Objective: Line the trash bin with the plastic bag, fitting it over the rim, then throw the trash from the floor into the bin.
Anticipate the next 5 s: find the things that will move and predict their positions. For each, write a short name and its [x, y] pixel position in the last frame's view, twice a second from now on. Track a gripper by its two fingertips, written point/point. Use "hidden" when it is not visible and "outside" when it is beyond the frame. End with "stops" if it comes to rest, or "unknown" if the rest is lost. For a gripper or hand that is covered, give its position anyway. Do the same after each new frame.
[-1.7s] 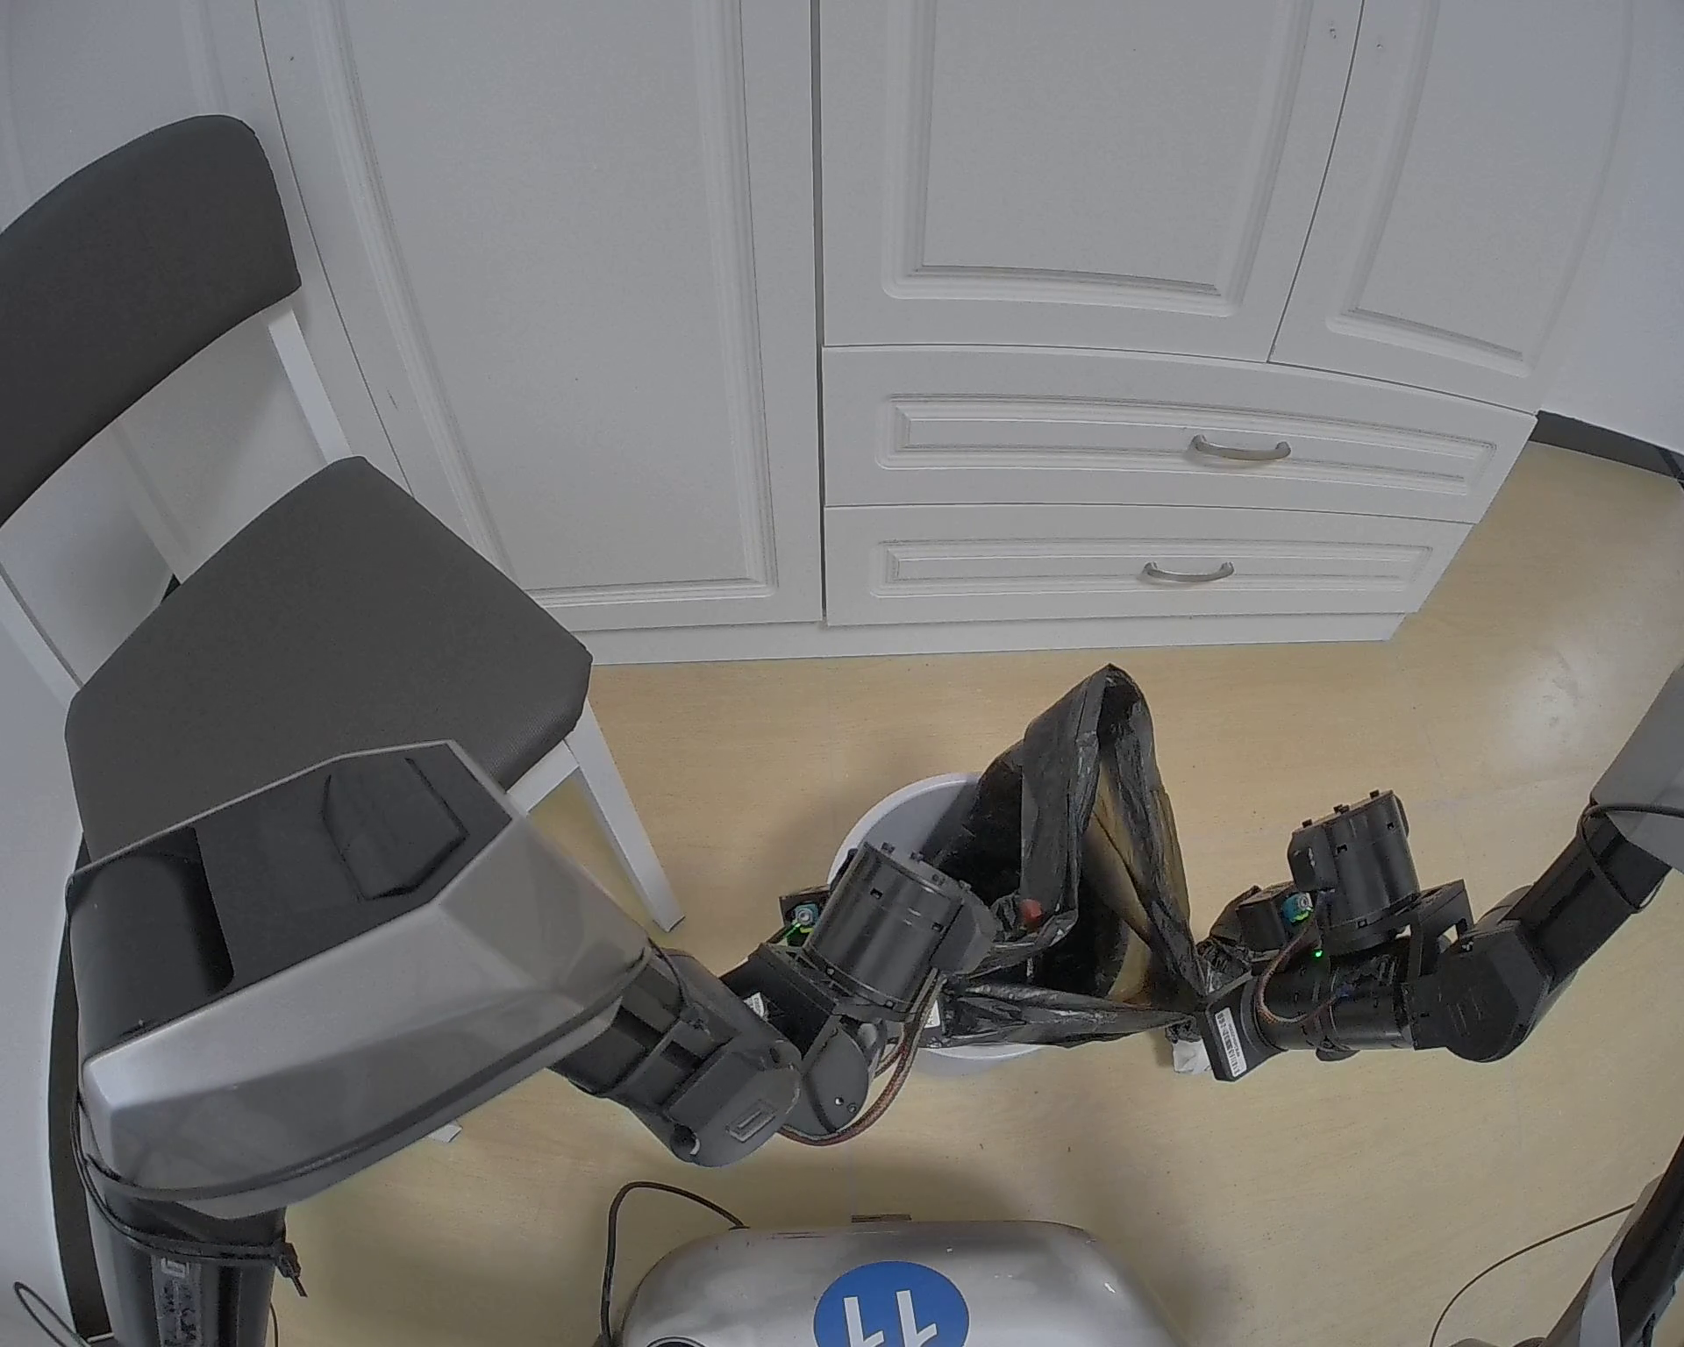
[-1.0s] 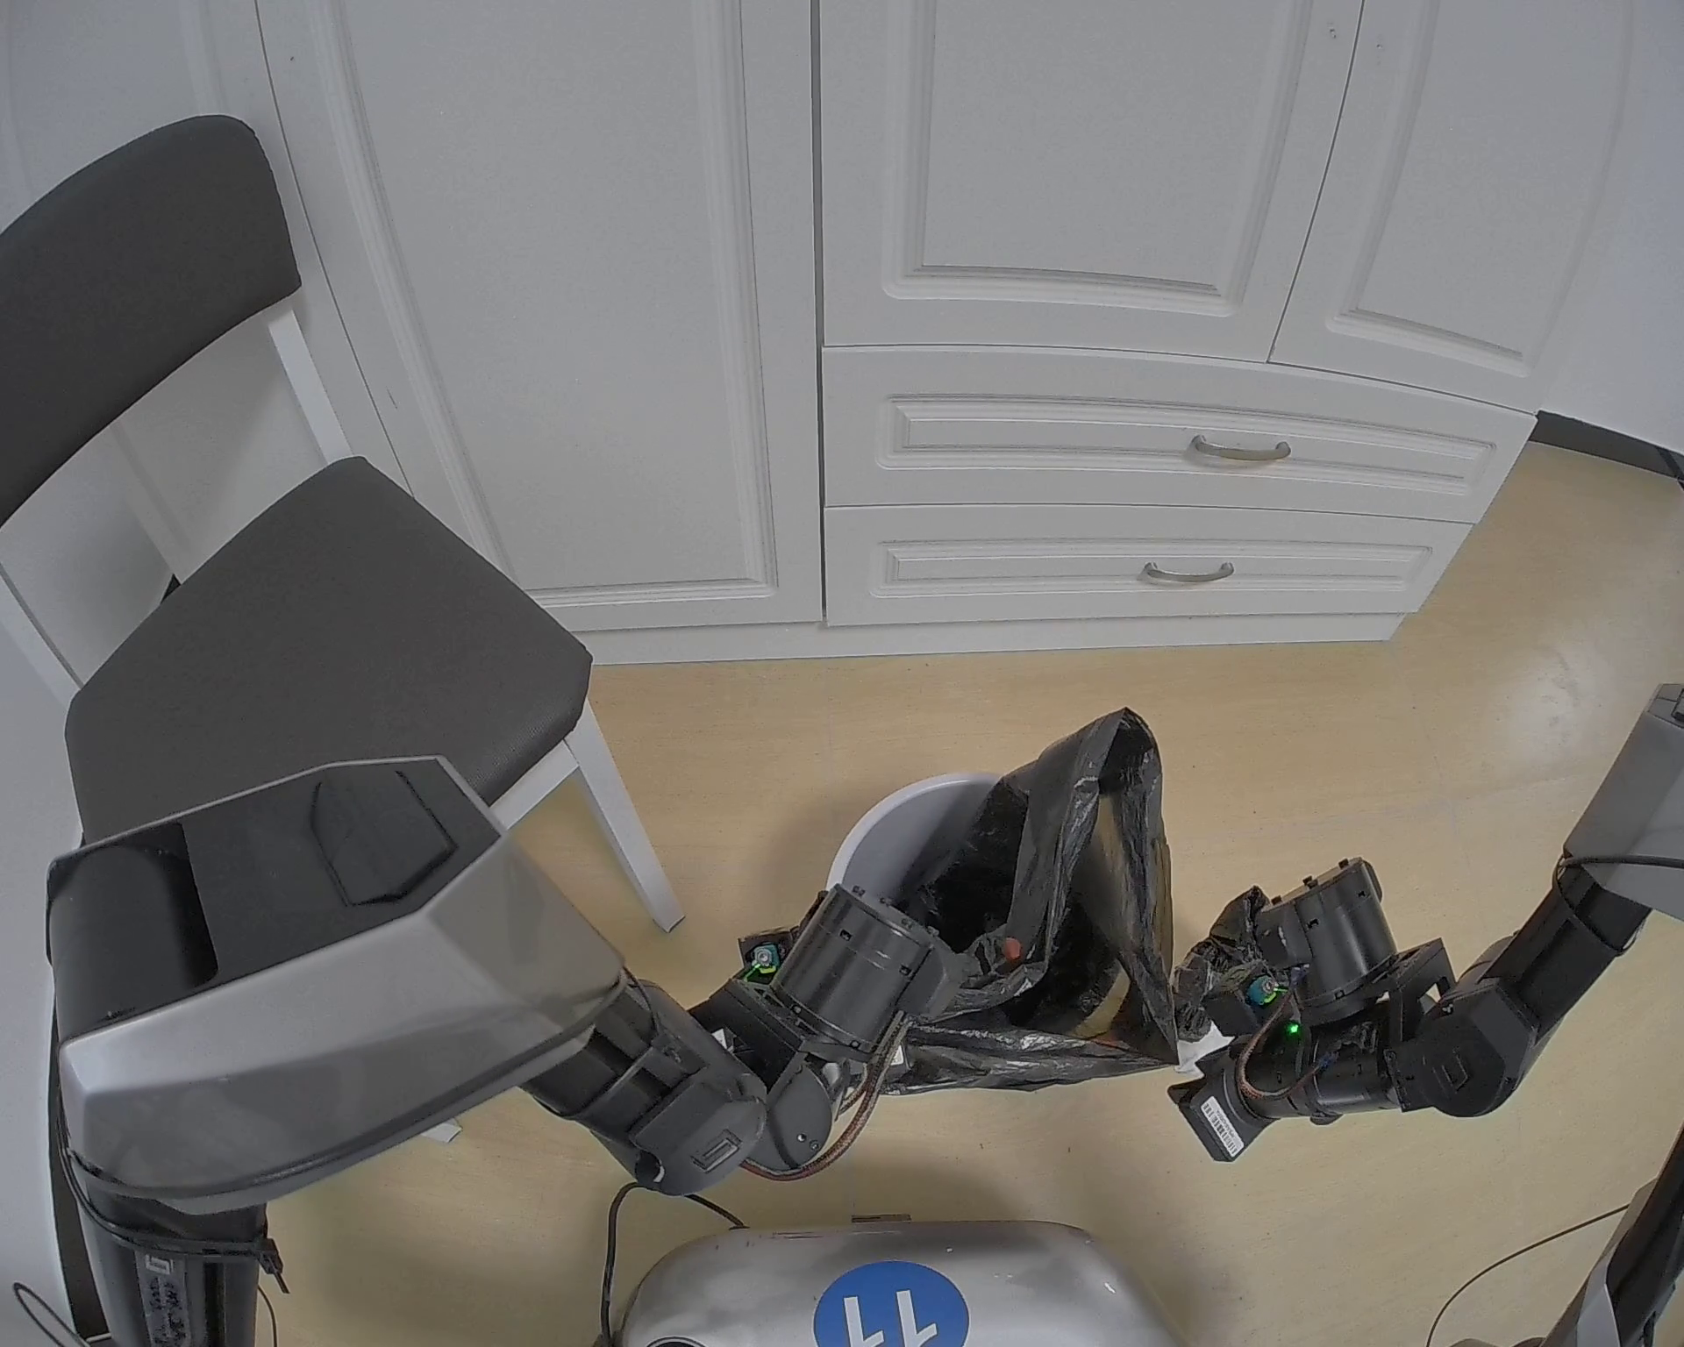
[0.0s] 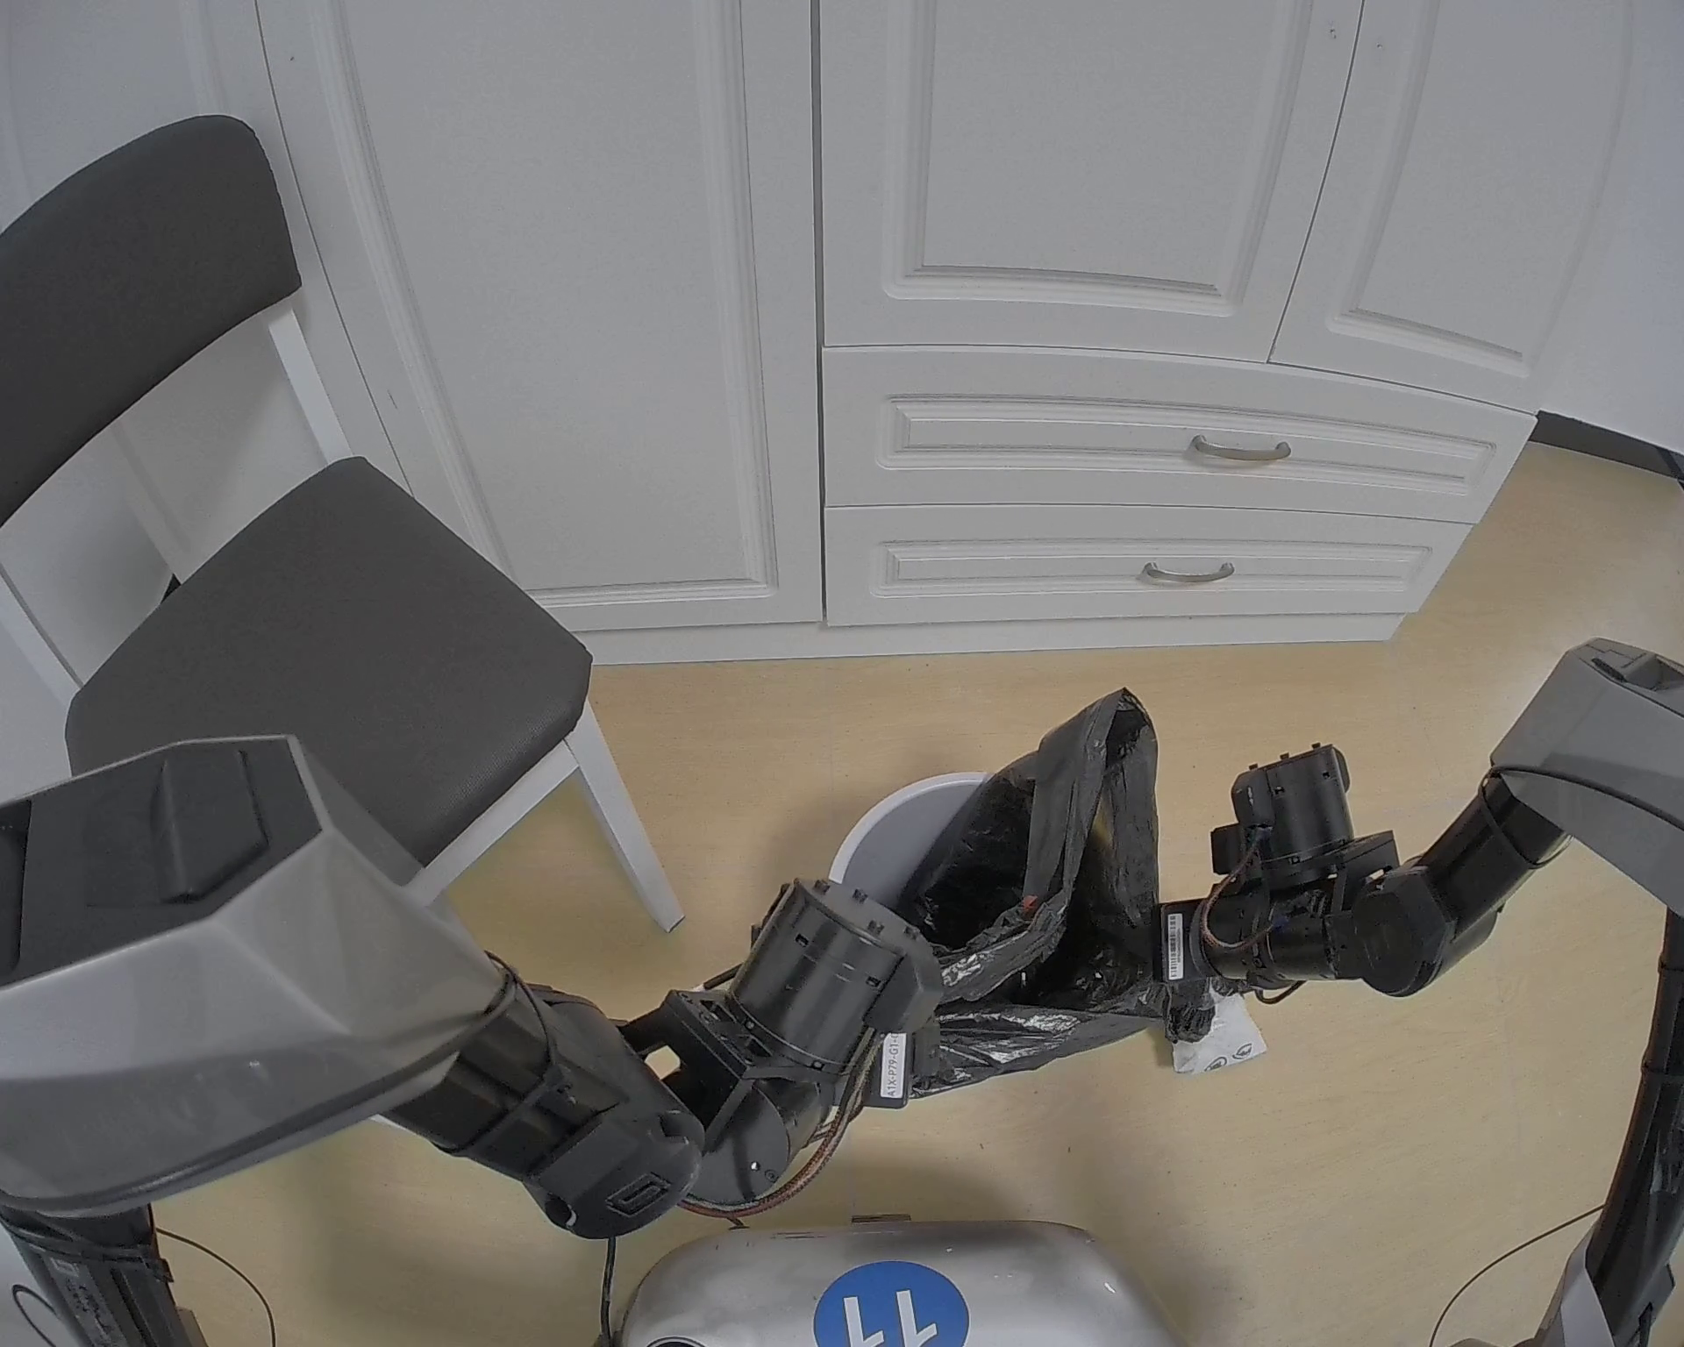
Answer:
black plastic bag: [1029, 913] [1033, 910] [1038, 906] [1028, 916] [989, 914] [972, 896] [987, 900] [988, 898] [993, 888] [991, 891] [962, 896]
robot's left gripper: [762, 1007]/[920, 1020] [893, 907]/[1040, 959] [933, 917]/[1065, 971] [980, 927]/[992, 931] [839, 848]/[847, 849] [805, 768]/[813, 768] [809, 808]/[817, 808] [812, 810]/[823, 810] [746, 777]/[876, 775] [729, 797]/[857, 797] [652, 816]/[779, 830]
robot's right gripper: [1132, 941]/[1188, 933] [1134, 944]/[1139, 943] [1136, 939]/[1141, 938] [1138, 940]/[1144, 940] [1157, 981]/[1162, 979] [1165, 962]/[1171, 960] [1175, 940]/[1180, 939] [1157, 939]/[1210, 927] [1112, 865]/[1219, 861] [1083, 764]/[1180, 806] [1066, 806]/[1181, 821]

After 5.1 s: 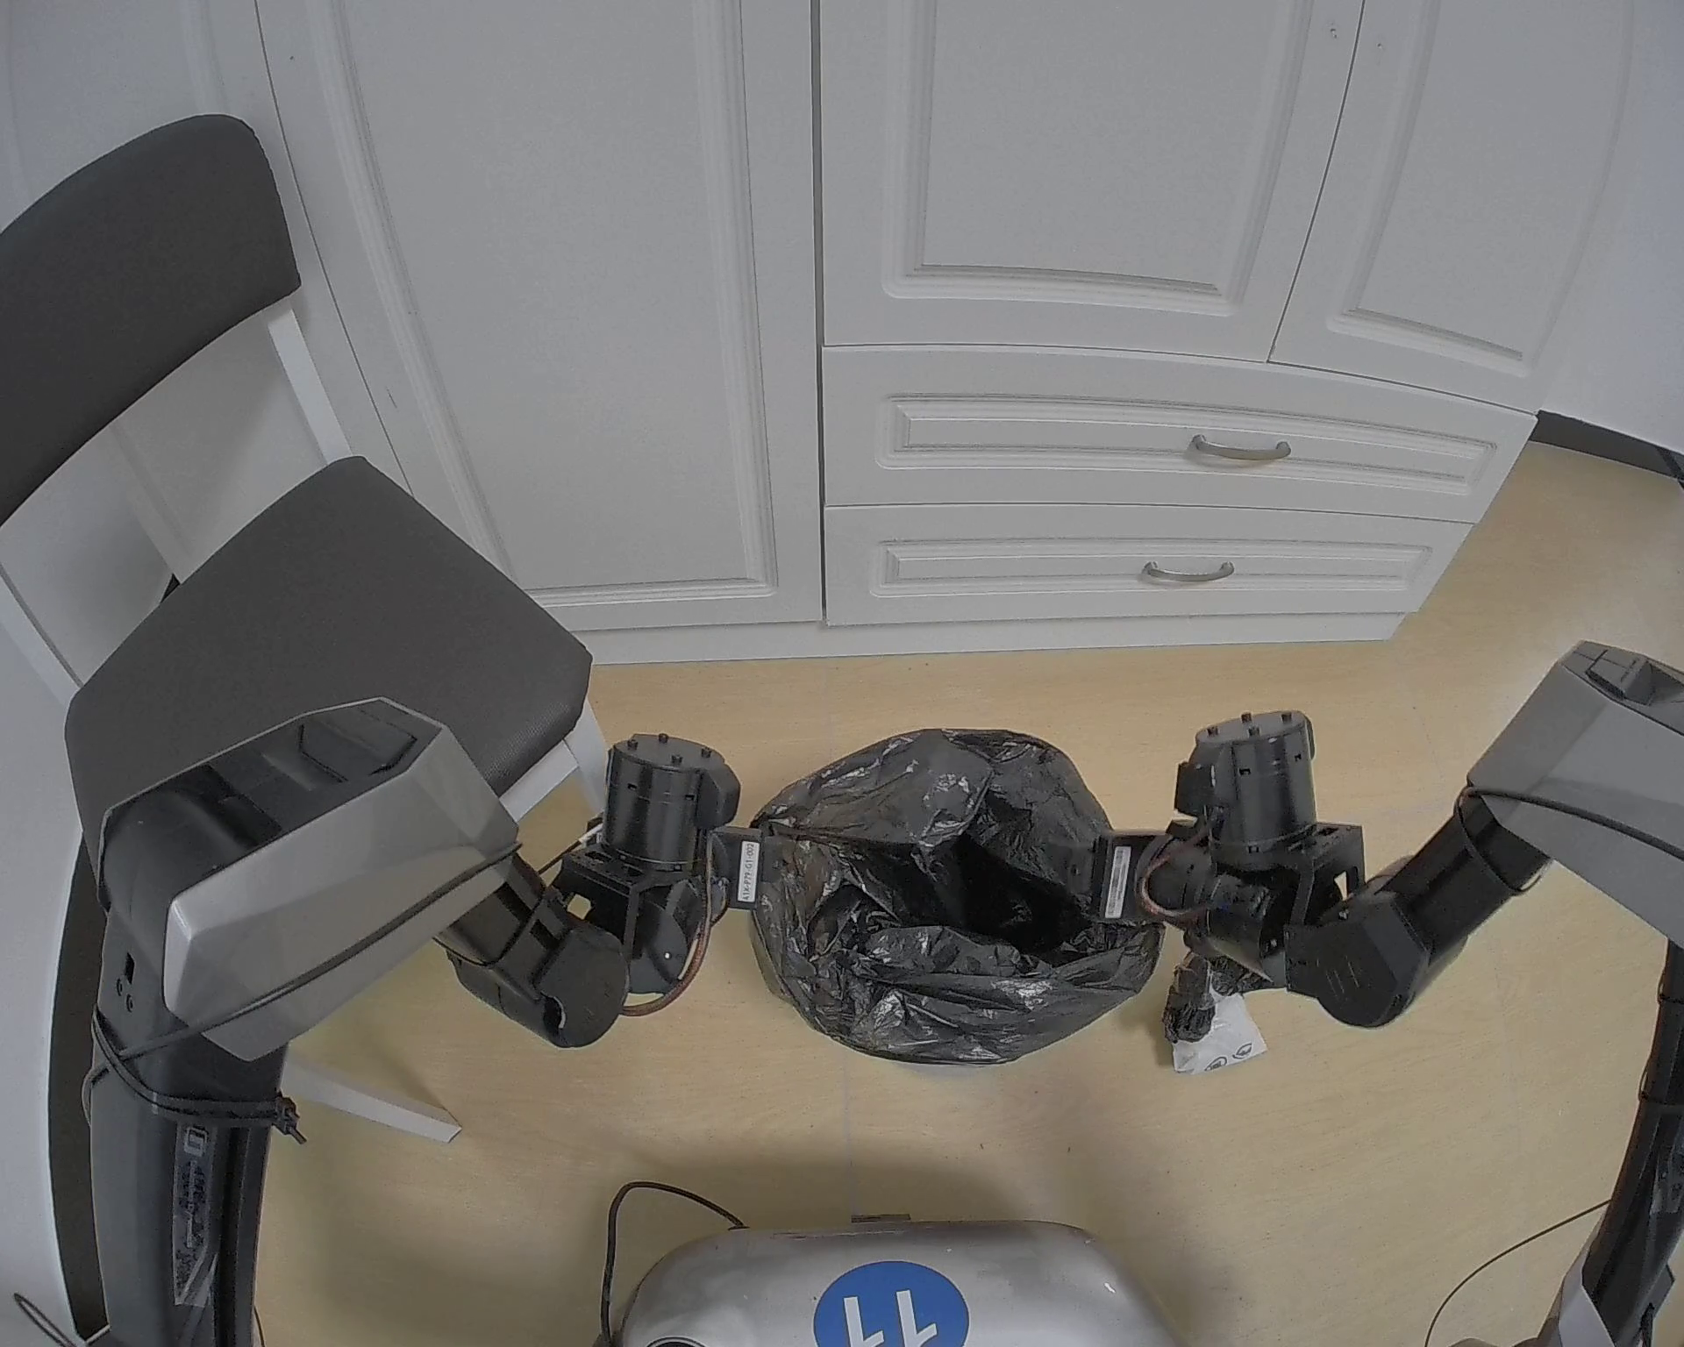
black plastic bag: [955, 897] [950, 895] [943, 896] [942, 908] [940, 922] stops
robot's left gripper: [637, 815]/[763, 830] [657, 778]/[780, 786] [660, 793]/[787, 795] [659, 790]/[787, 793] [668, 794]/[799, 796] [662, 786]/[797, 790] [667, 801]/[804, 811] [674, 815]/[811, 828] [676, 800]/[817, 810] [682, 796]/[824, 808] [718, 820]/[852, 848]
robot's right gripper: [1055, 846]/[1174, 845] [967, 950]/[1086, 923] [921, 1014]/[1015, 949] [981, 1015]/[985, 1012] [958, 1109]/[962, 1104] [908, 1148]/[988, 1054] [910, 1005]/[1010, 926] [945, 934]/[1057, 872] [843, 961]/[959, 894] [788, 989]/[907, 924] [935, 867]/[1053, 820]

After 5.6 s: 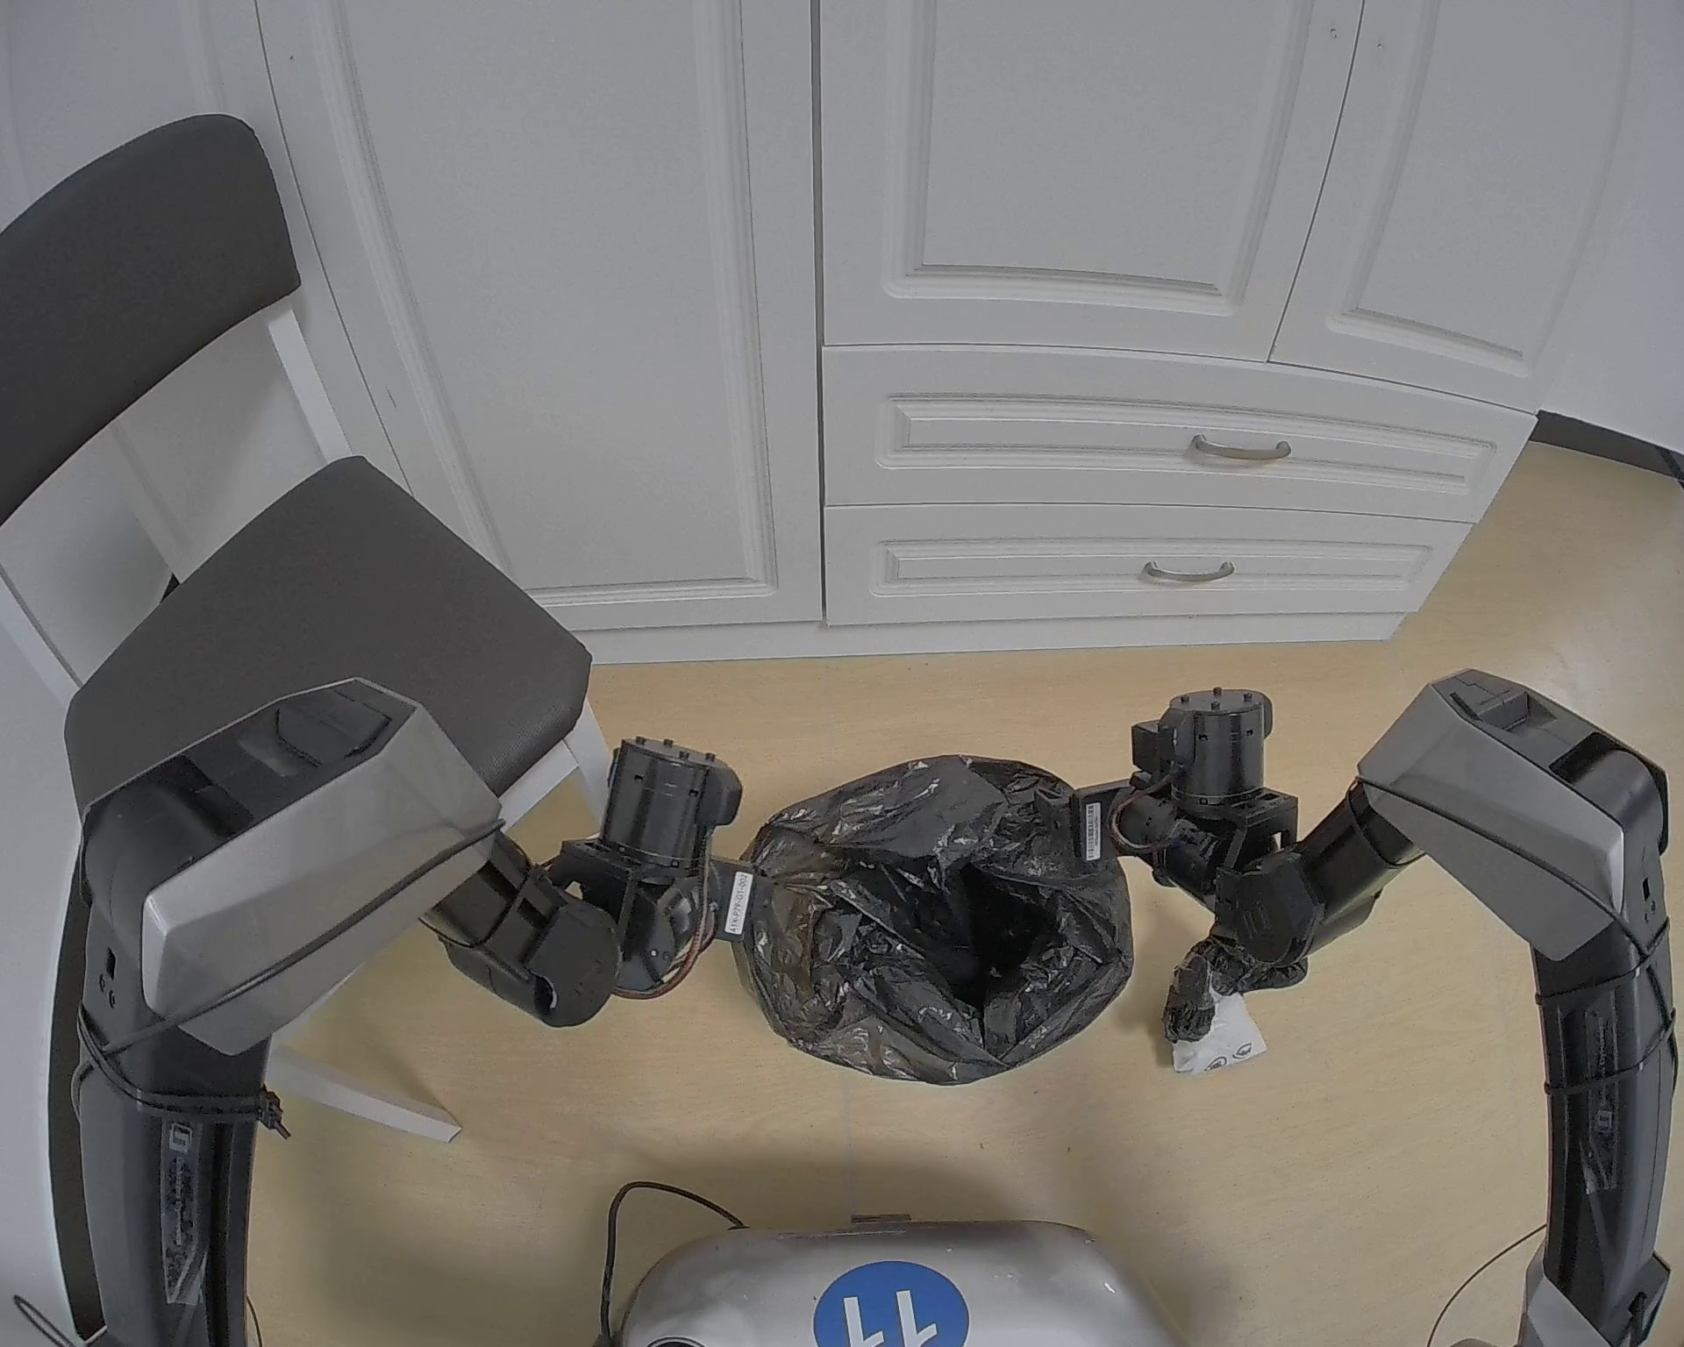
robot's left gripper: [631, 848]/[755, 876] [609, 852]/[731, 869] [592, 846]/[709, 858] [608, 848]/[728, 862] [598, 844]/[728, 858] [611, 852]/[750, 868] [598, 855]/[738, 869] [589, 838]/[730, 847] [574, 829]/[714, 835] [580, 835]/[720, 842] [632, 805]/[767, 812]
robot's right gripper: [1040, 795]/[1146, 773] [1001, 774]/[1107, 766] [1014, 756]/[1116, 759] [1031, 743]/[1131, 754] [1056, 776]/[1161, 765] [1038, 819]/[1131, 800] [974, 904]/[979, 902] [912, 873]/[918, 871] [939, 815]/[944, 814] [959, 819]/[964, 818] [1059, 743]/[1064, 743]

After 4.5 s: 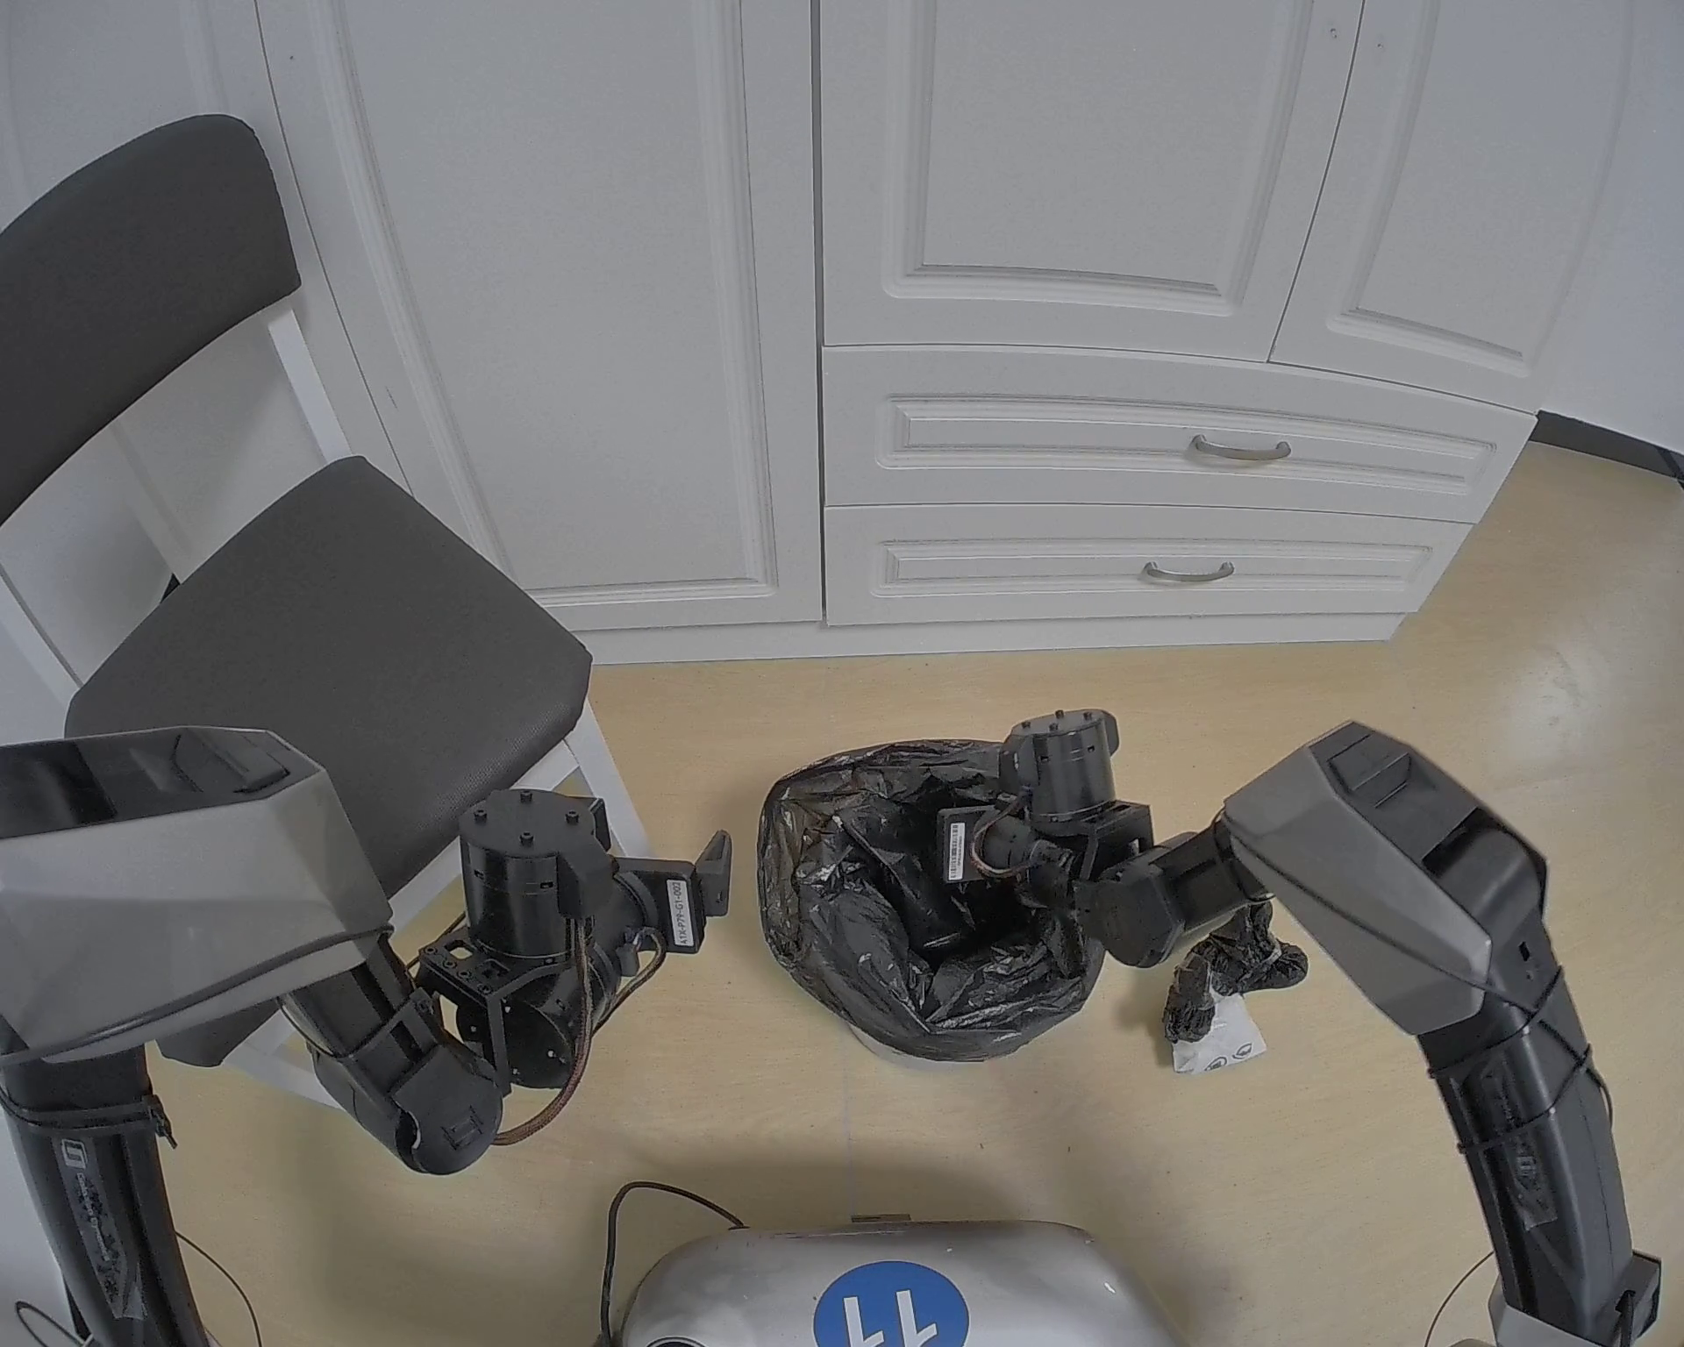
black plastic bag: [934, 897] [934, 897] [934, 897] [936, 901] [939, 909] [939, 910] [939, 910] [939, 912] [934, 924] [927, 939] [928, 947]
robot's left gripper: [580, 835]/[720, 842] [632, 805]/[767, 812] [677, 803]/[797, 788] [658, 841]/[767, 817] [663, 877]/[770, 857] [663, 870]/[769, 848] [663, 867]/[769, 845] [664, 867]/[771, 845] [664, 868]/[770, 846] [664, 874]/[770, 853] [664, 879]/[770, 860]
robot's right gripper: [959, 819]/[964, 818] [1059, 743]/[1064, 743] [1130, 732]/[1135, 734] [1135, 754]/[1140, 755] [1129, 782]/[1134, 783] [1114, 821]/[1119, 823] [1111, 778]/[1194, 801] [1082, 788]/[1176, 813] [1082, 830]/[1173, 851] [1066, 876]/[1155, 894] [1064, 907]/[1155, 924]

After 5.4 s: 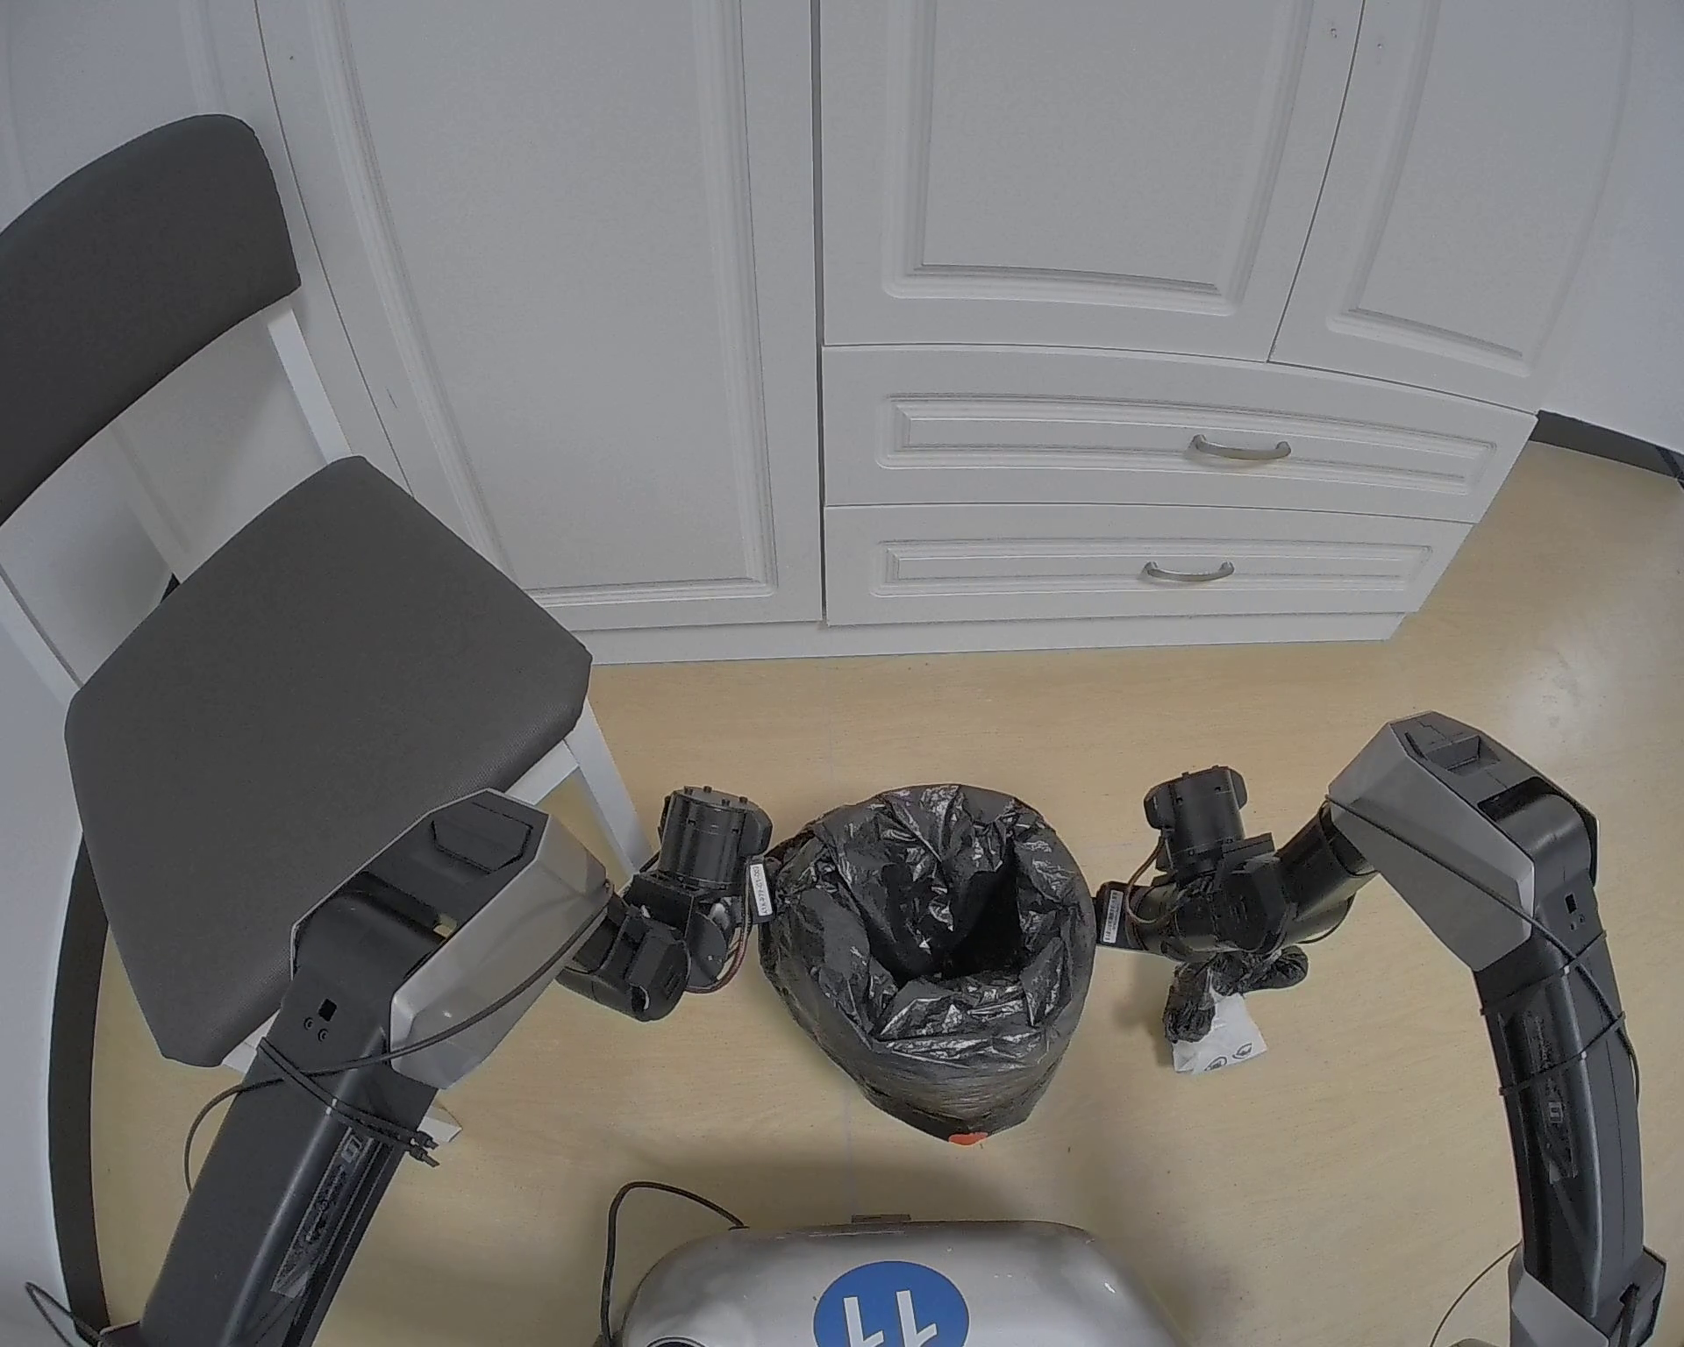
black plastic bag: [929, 952] [924, 950] [924, 952] [924, 952] [924, 952] [924, 952] [924, 951] [927, 937] [942, 922] [958, 929] [963, 931]
robot's left gripper: [662, 884]/[766, 866] [656, 882]/[761, 863] [646, 850]/[760, 847] [655, 842]/[775, 852] [647, 830]/[773, 845] [630, 815]/[762, 835] [626, 807]/[758, 825] [621, 808]/[753, 824] [612, 811]/[744, 826] [610, 818]/[743, 833] [604, 828]/[738, 842]
robot's right gripper: [1070, 922]/[1163, 936] [1089, 895]/[1186, 902] [1093, 826]/[1195, 835] [966, 906]/[1082, 888] [880, 949]/[999, 922] [903, 1011]/[1012, 998] [907, 913]/[1014, 923] [894, 832]/[996, 858] [862, 748]/[958, 780] [891, 850]/[1001, 857] [947, 944]/[1055, 932]

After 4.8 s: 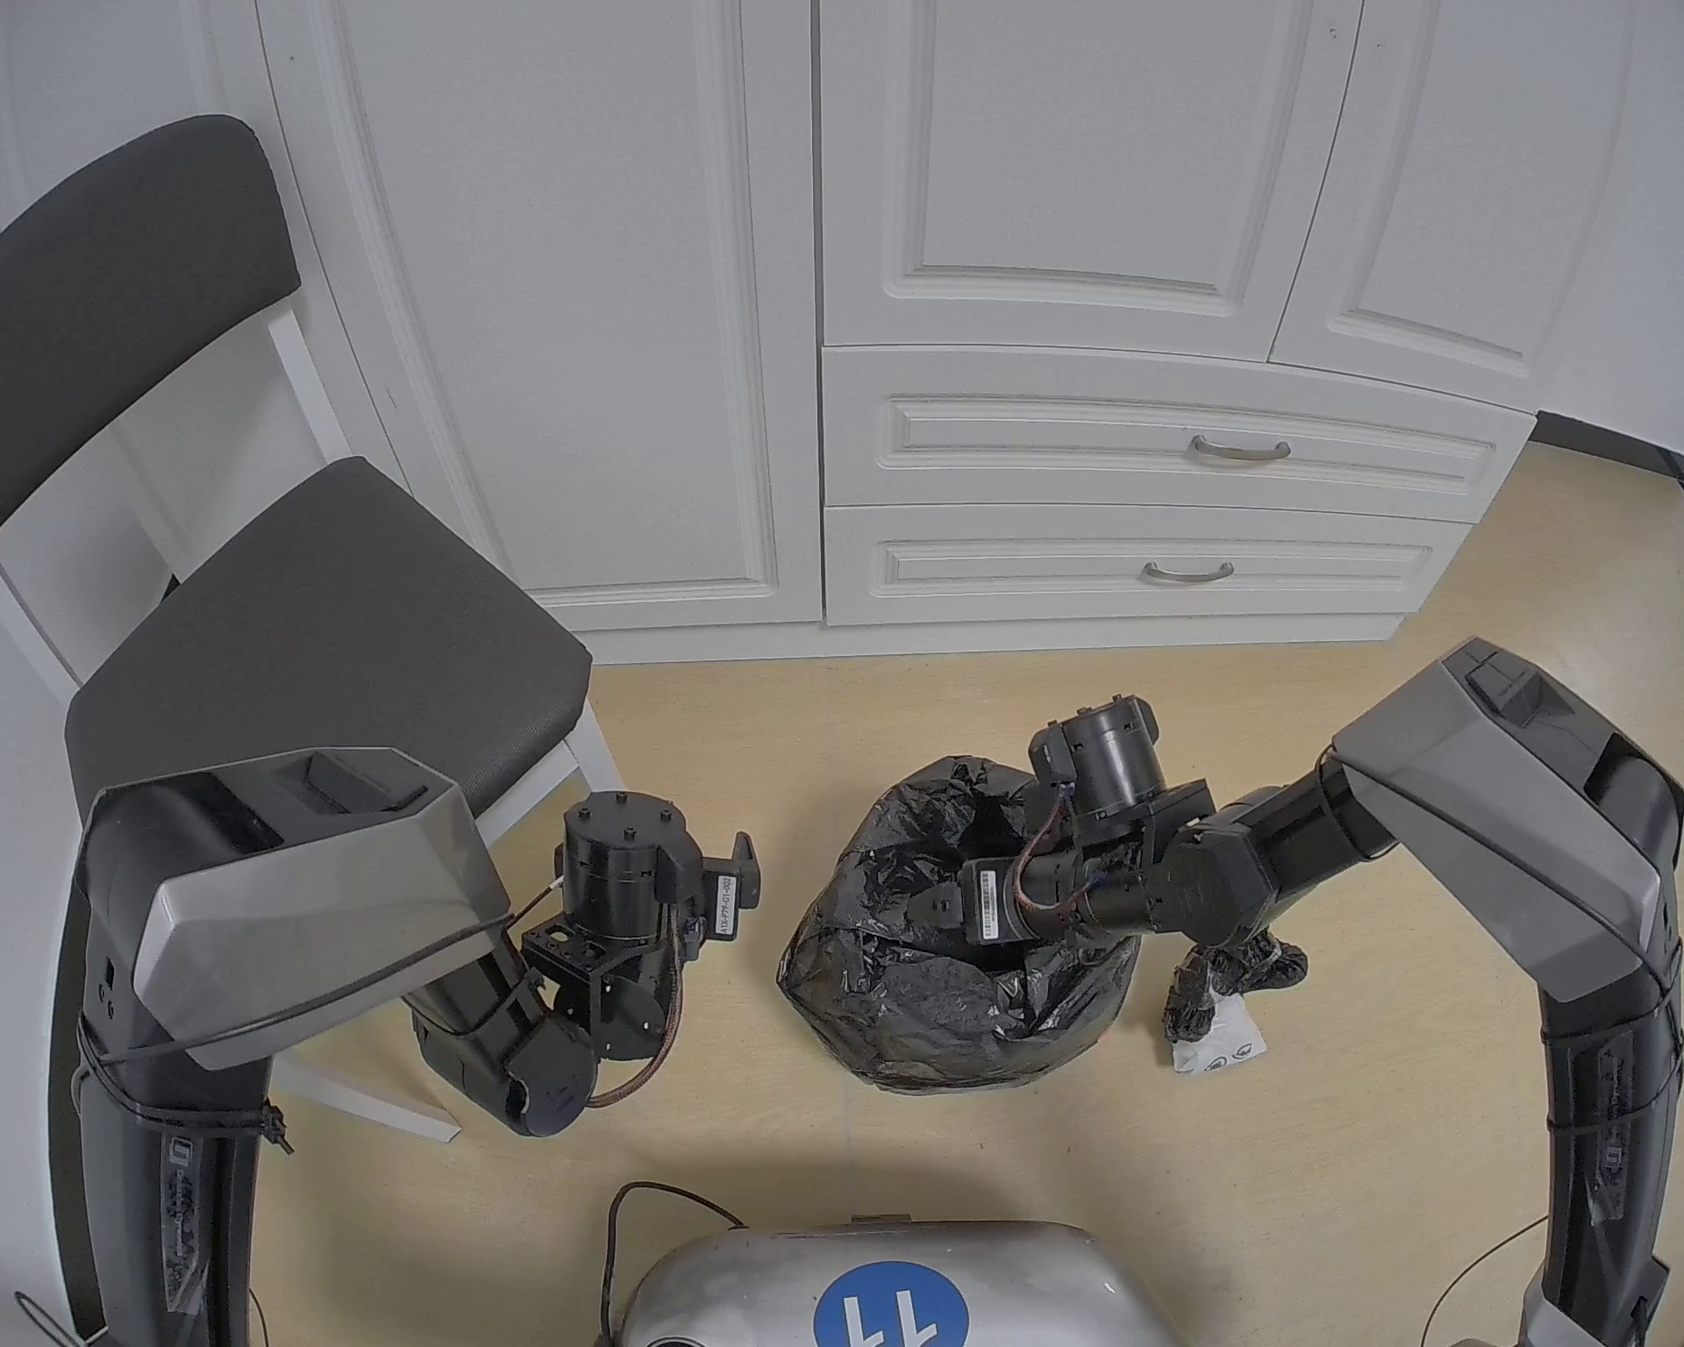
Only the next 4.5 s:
robot's right gripper: [917, 911]/[1029, 901] [1004, 954]/[1106, 936] [937, 937]/[1047, 929] [901, 1010]/[1013, 989] [917, 1062]/[1023, 1019] [975, 995]/[1079, 958] [963, 977]/[1069, 945] [959, 1049]/[1064, 1004] [943, 957]/[1051, 937] [977, 927]/[1087, 907]

